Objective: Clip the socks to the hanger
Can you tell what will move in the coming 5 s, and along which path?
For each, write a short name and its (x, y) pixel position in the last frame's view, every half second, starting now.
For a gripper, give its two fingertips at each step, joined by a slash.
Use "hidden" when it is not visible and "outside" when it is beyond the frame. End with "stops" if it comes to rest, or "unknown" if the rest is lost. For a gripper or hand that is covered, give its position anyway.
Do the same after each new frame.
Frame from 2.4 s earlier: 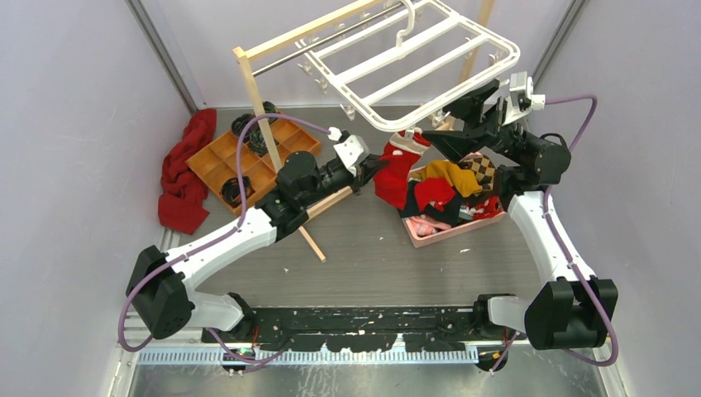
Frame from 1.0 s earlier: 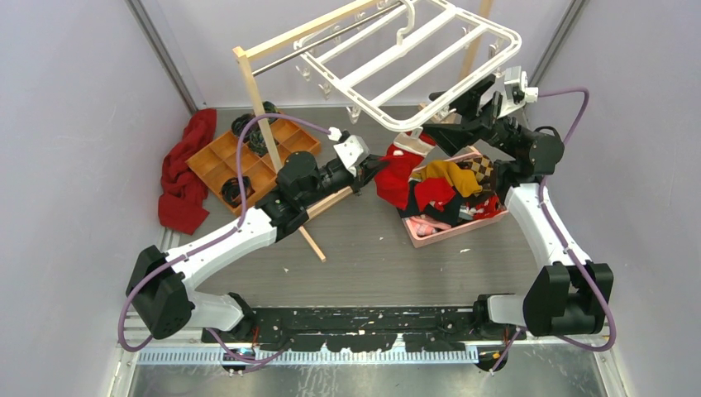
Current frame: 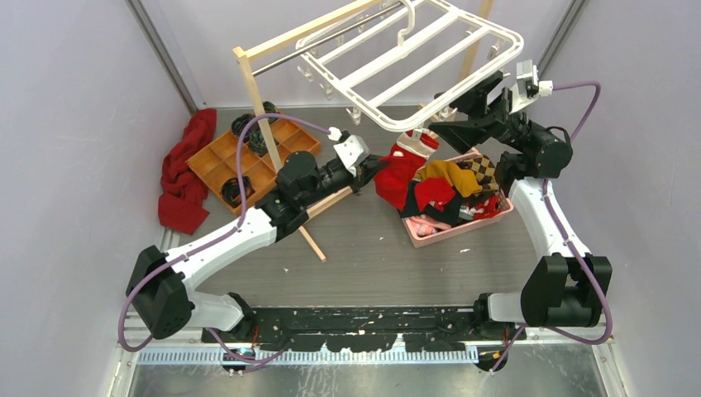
red sock with white cuff: (402, 170) (401, 170) (399, 170) (398, 170) (398, 170) (398, 171) (396, 170) (390, 168) (384, 166) (378, 159) (377, 158)
robot's left gripper: (387, 159)/(388, 161) (387, 159)/(388, 161) (386, 159)/(388, 161) (386, 159)/(387, 160) (385, 158)/(386, 159) (385, 158)/(386, 160) (385, 158)/(386, 160) (384, 157)/(385, 159) (375, 150)/(376, 152) (368, 136)/(369, 137) (367, 135)/(368, 136)
robot's right gripper: (430, 123)/(435, 95) (428, 123)/(431, 101) (424, 119)/(425, 110) (423, 128)/(426, 105) (422, 140)/(426, 107) (434, 134)/(443, 100) (436, 135)/(443, 108) (436, 137)/(441, 114) (433, 140)/(441, 113) (421, 139)/(431, 109) (412, 138)/(421, 109)

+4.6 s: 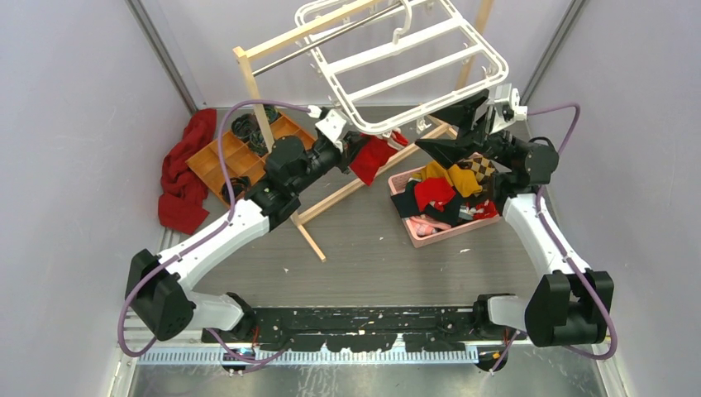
red sock with white cuff: (376, 156) (378, 159) (380, 162) (378, 179) (377, 197) (384, 200) (388, 181) (389, 174) (385, 175) (389, 175) (393, 174)
red sock: (435, 194) (435, 194) (435, 194) (435, 194) (435, 194) (430, 195) (423, 196) (418, 189) (419, 187) (421, 184) (426, 186)
robot's left gripper: (367, 135)/(368, 136) (367, 134)/(368, 135) (368, 133)/(369, 135) (364, 146)/(366, 147) (358, 189)/(359, 191) (412, 215)/(412, 218) (416, 179)/(418, 180) (401, 159)/(402, 160) (409, 162)/(410, 164) (413, 160)/(414, 162) (420, 156)/(421, 157)
robot's right gripper: (417, 139)/(427, 109) (409, 139)/(418, 111) (411, 134)/(420, 107) (432, 161)/(443, 128) (433, 196)/(446, 165) (438, 192)/(457, 168) (448, 177)/(470, 159) (444, 186)/(461, 160) (434, 173)/(447, 152) (424, 171)/(433, 150) (426, 164)/(429, 158)

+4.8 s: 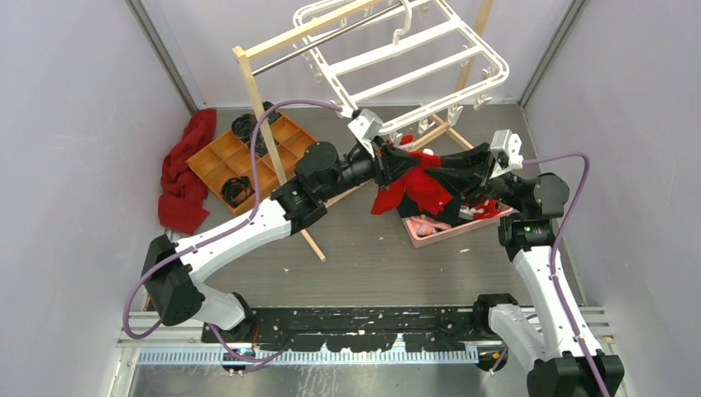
red sock with white cuff: (392, 178) (395, 168) (398, 158) (400, 144) (403, 146) (405, 149) (405, 152) (406, 151) (407, 142) (407, 139) (406, 145)
red sock: (425, 184) (428, 189) (431, 193) (432, 196) (431, 196) (429, 196) (427, 193) (425, 191) (424, 191) (426, 192) (429, 195)
robot's left gripper: (418, 157)/(419, 159) (421, 153)/(426, 157) (404, 144)/(423, 176) (409, 122)/(432, 152) (419, 120)/(434, 140) (423, 140)/(438, 162) (420, 136)/(441, 165) (421, 122)/(446, 149) (421, 112)/(446, 138) stops
robot's right gripper: (426, 167)/(430, 157) (430, 158)/(431, 157) (438, 172)/(438, 172) (438, 172)/(439, 172) (437, 172)/(438, 172) (431, 168)/(432, 168) (422, 162)/(423, 162) (422, 160)/(422, 160) (422, 160)/(423, 160) (423, 162)/(423, 161) (432, 174)/(433, 173)

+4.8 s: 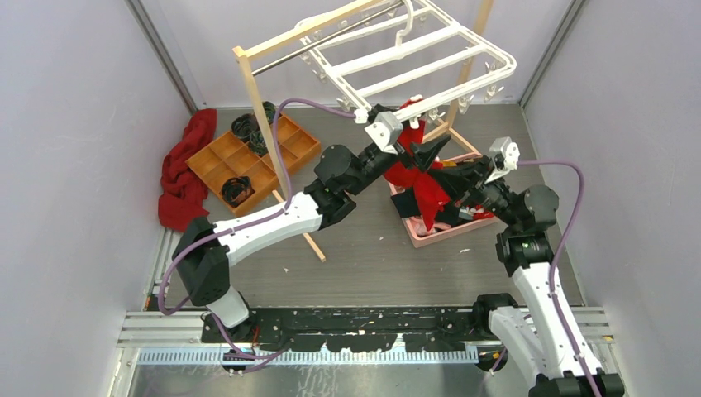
red sock with white cuff: (407, 143) (403, 149) (398, 155) (403, 149) (399, 152) (397, 148) (395, 139) (395, 132) (396, 127) (395, 136) (396, 156)
red sock: (430, 195) (427, 194) (423, 192) (423, 189) (422, 189) (421, 188) (421, 187) (420, 186) (420, 185) (421, 186) (429, 190)
robot's left gripper: (427, 109)/(449, 134) (423, 113)/(446, 137) (421, 118)/(443, 142) (423, 127)/(444, 151) (420, 124)/(444, 149) (422, 119)/(447, 143) (424, 109)/(450, 133) (427, 108)/(451, 130) (430, 98)/(452, 116) (423, 116)/(448, 136) (405, 145)/(430, 166)
robot's right gripper: (430, 169)/(430, 168) (434, 186)/(434, 185) (422, 167)/(422, 167) (409, 152)/(409, 152) (405, 147)/(405, 147) (402, 144)/(402, 144) (402, 142)/(403, 142) (400, 143)/(400, 143) stops

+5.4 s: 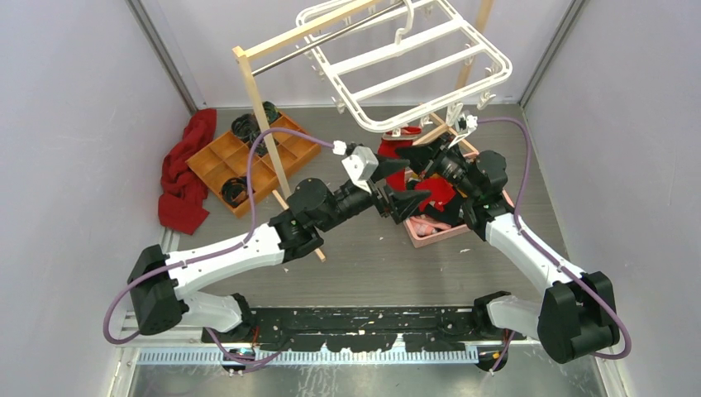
white clip hanger: (403, 57) (402, 57) (403, 54) (404, 49) (405, 46) (405, 46) (405, 46) (406, 45) (405, 42) (407, 39) (414, 36)
red sock with white cuff: (394, 159) (401, 163) (388, 160) (367, 154) (340, 148) (322, 148) (317, 150) (339, 157) (344, 157) (358, 154) (365, 150)
red sock: (432, 190) (433, 193) (428, 191) (421, 187) (415, 185) (413, 187) (409, 187) (407, 189) stops
robot's left gripper: (411, 163)/(431, 191) (420, 142)/(446, 178) (416, 122)/(446, 154) (408, 107)/(438, 134) (398, 105)/(428, 129) (385, 102)/(412, 127) (386, 104)/(406, 126) (384, 112)/(400, 127) (377, 113)/(391, 123) (381, 109)/(394, 116) (394, 106)/(406, 114)
robot's right gripper: (397, 149)/(397, 149) (396, 150)/(396, 150) (397, 151)/(397, 151) (397, 152)/(397, 151) (397, 154)/(397, 153) (398, 157)/(398, 157) (400, 167)/(400, 167) (405, 173)/(405, 173) stops

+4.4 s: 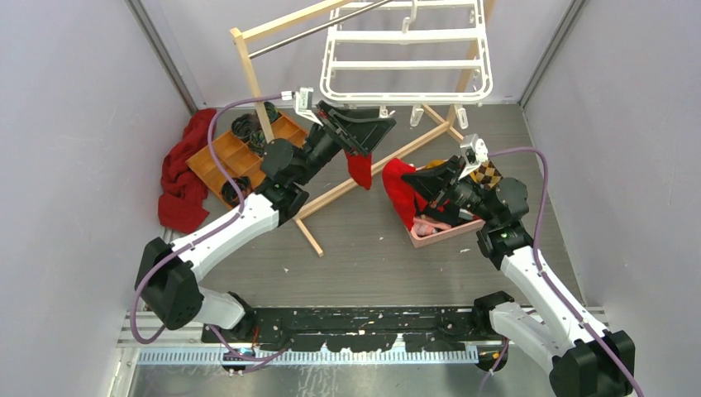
white clip hanger: (406, 39) (414, 36) (421, 33) stops
red sock with white cuff: (357, 155) (364, 151) (370, 146) (361, 147) (361, 149) (364, 152) (369, 153) (373, 154) (377, 161) (380, 168) (384, 174)
red sock: (405, 192) (405, 192) (405, 192) (405, 192) (405, 192) (405, 192) (405, 192) (408, 193) (414, 194) (420, 196) (426, 198)
wooden stand with metal rod: (361, 114) (369, 112) (377, 110) stops
robot's left gripper: (379, 110)/(393, 118) (393, 106)/(406, 114) (393, 104)/(409, 114) (394, 105)/(413, 121) (398, 105)/(418, 126) (393, 105)/(415, 125) (395, 106)/(421, 125) (374, 136)/(395, 169) (361, 182)/(375, 208) (378, 182)/(384, 202) (383, 188)/(384, 189)
robot's right gripper: (403, 174)/(403, 174) (403, 174)/(403, 174) (403, 174)/(403, 174) (403, 174)/(403, 174) (403, 174)/(403, 173) (403, 173)/(403, 173) (403, 172)/(403, 172) (403, 181)/(404, 181) (397, 196)/(398, 195) (393, 193)/(393, 192) (393, 190)/(393, 187)

